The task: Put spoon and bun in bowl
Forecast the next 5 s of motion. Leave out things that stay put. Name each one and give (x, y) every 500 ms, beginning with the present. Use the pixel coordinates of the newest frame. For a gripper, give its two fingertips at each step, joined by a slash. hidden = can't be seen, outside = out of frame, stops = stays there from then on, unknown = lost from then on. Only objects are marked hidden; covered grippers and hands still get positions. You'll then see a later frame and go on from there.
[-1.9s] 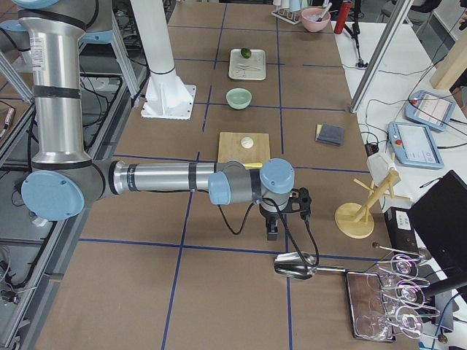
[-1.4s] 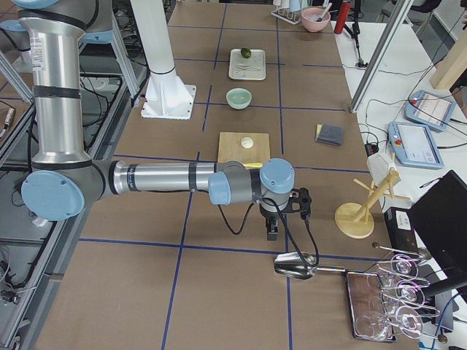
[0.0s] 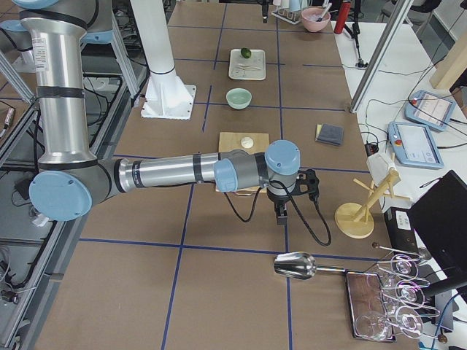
left gripper: (265, 23)/(265, 20) (261, 38)/(261, 35) (257, 53)/(257, 50) (254, 65)/(254, 61) (254, 67)/(254, 63) (253, 69)/(253, 65) (252, 70)/(252, 67) (252, 70)/(252, 67) (252, 70)/(252, 68) (253, 68)/(253, 66) (254, 64)/(254, 62)
right gripper: (282, 225)/(281, 219) (278, 206)/(278, 200) (275, 187)/(274, 182) (272, 173)/(272, 167) (271, 167)/(271, 162) (269, 161)/(269, 156) (268, 157)/(268, 152) (268, 157)/(268, 152) (268, 157)/(268, 152) (266, 155)/(266, 150) (262, 152)/(262, 147)

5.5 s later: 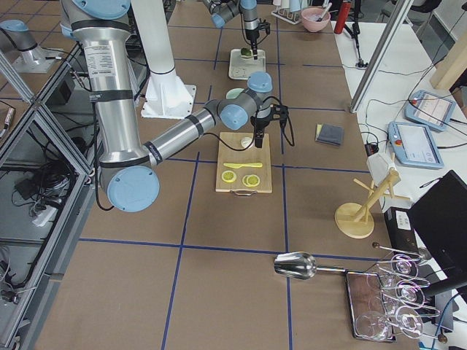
white bun: (247, 142) (247, 142) (247, 142) (247, 142) (249, 139) (252, 135) (255, 131) (256, 127) (256, 124) (254, 119) (247, 112)
left gripper: (255, 60)/(255, 58) (259, 54)/(259, 52) (260, 52)/(260, 50) (260, 52)/(260, 50) (258, 57)/(258, 55) (255, 63)/(255, 61) (252, 70)/(252, 68) (250, 76)/(250, 74) (248, 82)/(248, 80) (250, 80)/(250, 78) (259, 63)/(259, 60)
right gripper: (258, 148)/(258, 143) (250, 145)/(250, 140) (246, 146)/(246, 140) (245, 148)/(246, 142) (247, 144)/(248, 139) (250, 139)/(251, 134) (253, 134)/(254, 129) (254, 130)/(255, 126) (255, 127)/(256, 122) (254, 121)/(254, 117) (249, 110)/(249, 106)

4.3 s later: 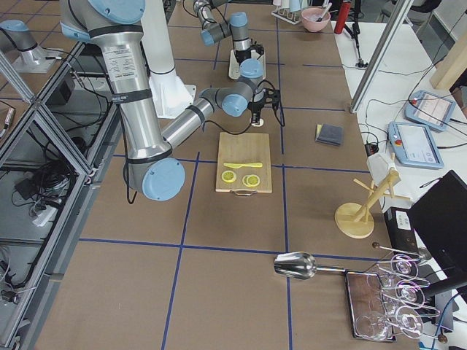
white bun: (257, 122) (250, 114) (243, 107) (238, 101) stops
left gripper: (247, 86)/(247, 84) (256, 69)/(256, 66) (265, 51)/(265, 48) (272, 39)/(272, 36) outside outside outside outside outside outside outside
right gripper: (255, 125)/(256, 120) (250, 114)/(251, 109) (245, 103)/(245, 98) (241, 95)/(241, 90) (240, 94)/(240, 90) (244, 98)/(244, 93) (256, 116)/(256, 111) (267, 155)/(266, 150) (279, 194)/(277, 189) (283, 226)/(282, 222) (276, 247)/(275, 241)

